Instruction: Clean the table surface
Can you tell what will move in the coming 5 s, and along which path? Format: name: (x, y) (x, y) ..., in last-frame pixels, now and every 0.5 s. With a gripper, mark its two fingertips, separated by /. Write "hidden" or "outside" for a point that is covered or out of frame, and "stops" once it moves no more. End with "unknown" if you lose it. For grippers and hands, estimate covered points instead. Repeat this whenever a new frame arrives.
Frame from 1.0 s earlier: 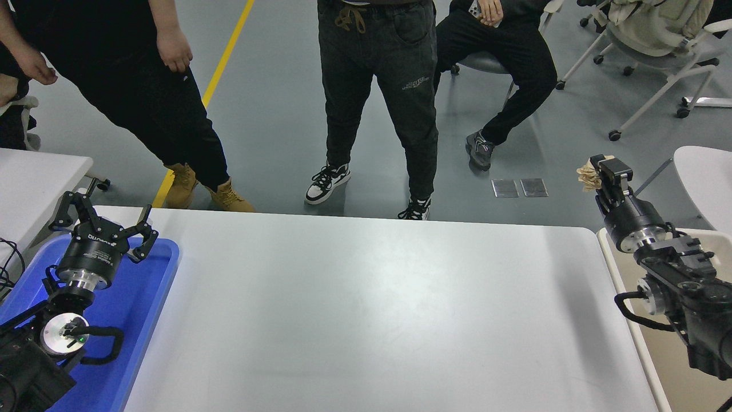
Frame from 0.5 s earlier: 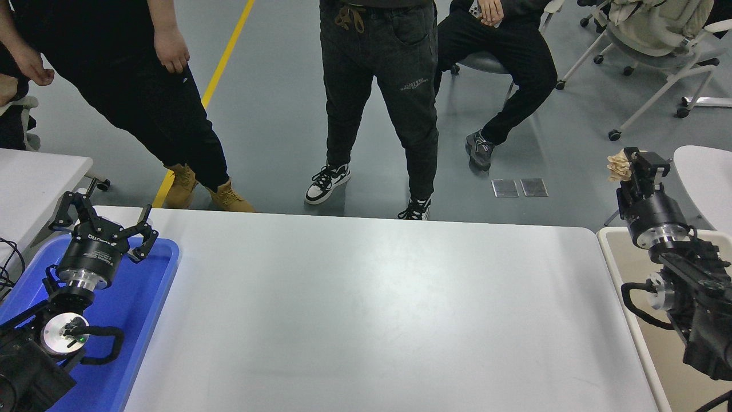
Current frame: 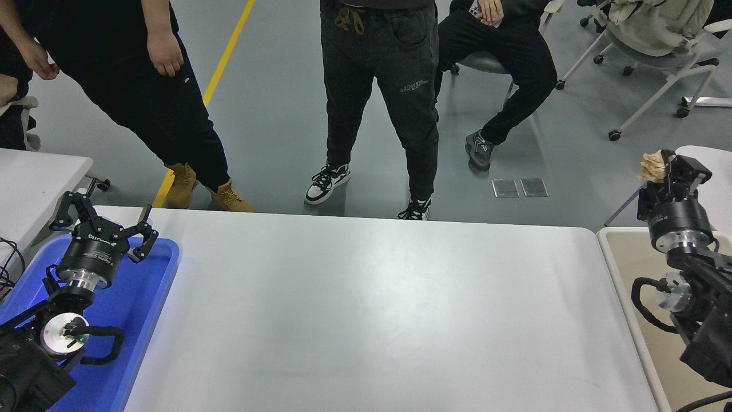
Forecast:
crumpled brown paper ball: (654, 167) (663, 172) (694, 193) (708, 246) (705, 306) (709, 327) hidden hidden hidden hidden hidden
right gripper: (653, 174)/(666, 153) (662, 179)/(675, 158) (694, 200)/(706, 179) (712, 249)/(718, 228) (710, 304)/(713, 280) (711, 324)/(711, 298) (707, 324)/(702, 298) (702, 303)/(696, 278) (673, 248)/(676, 215) (620, 193)/(639, 150) (582, 174)/(611, 135)

